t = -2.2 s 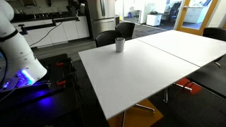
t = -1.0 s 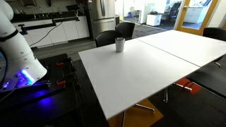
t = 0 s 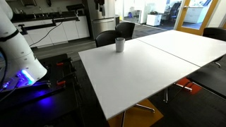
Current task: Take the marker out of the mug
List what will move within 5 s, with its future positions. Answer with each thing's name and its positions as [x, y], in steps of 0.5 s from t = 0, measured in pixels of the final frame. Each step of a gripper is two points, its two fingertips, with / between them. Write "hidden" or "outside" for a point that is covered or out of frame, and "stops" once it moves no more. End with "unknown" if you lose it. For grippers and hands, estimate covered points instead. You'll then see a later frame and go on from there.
gripper: [101, 12]/[97, 10] [104, 14]/[100, 11] [104, 15]/[101, 12] [108, 20]/[106, 17] [113, 26]/[111, 22] [116, 30]/[114, 26] [117, 34]/[115, 30] [116, 37]/[115, 34] [118, 37]/[117, 35] [118, 38]/[118, 36] [118, 40]/[118, 37]

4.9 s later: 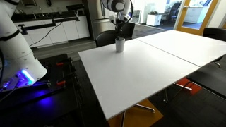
green marker: [120, 44] [120, 44] [120, 44] [120, 44] [120, 43] [119, 38] [118, 32] [117, 28] [121, 33] [125, 40] [129, 47]
gripper: [118, 39]/[118, 37] [118, 41]/[117, 39] [118, 41]/[117, 40] [118, 40]/[118, 40] [118, 39]/[118, 38] [117, 33]/[117, 33] [115, 27]/[115, 27] [114, 22]/[114, 22] [118, 27]/[118, 27] [122, 35]/[123, 35] [126, 41]/[128, 41]

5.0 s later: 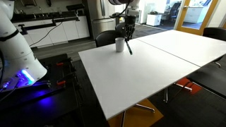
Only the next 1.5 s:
green marker: [129, 47] [131, 50] [127, 59] [127, 59]
gripper: [126, 41]/[128, 41] [129, 44]/[130, 43] [128, 44]/[133, 42] [127, 41]/[134, 39]

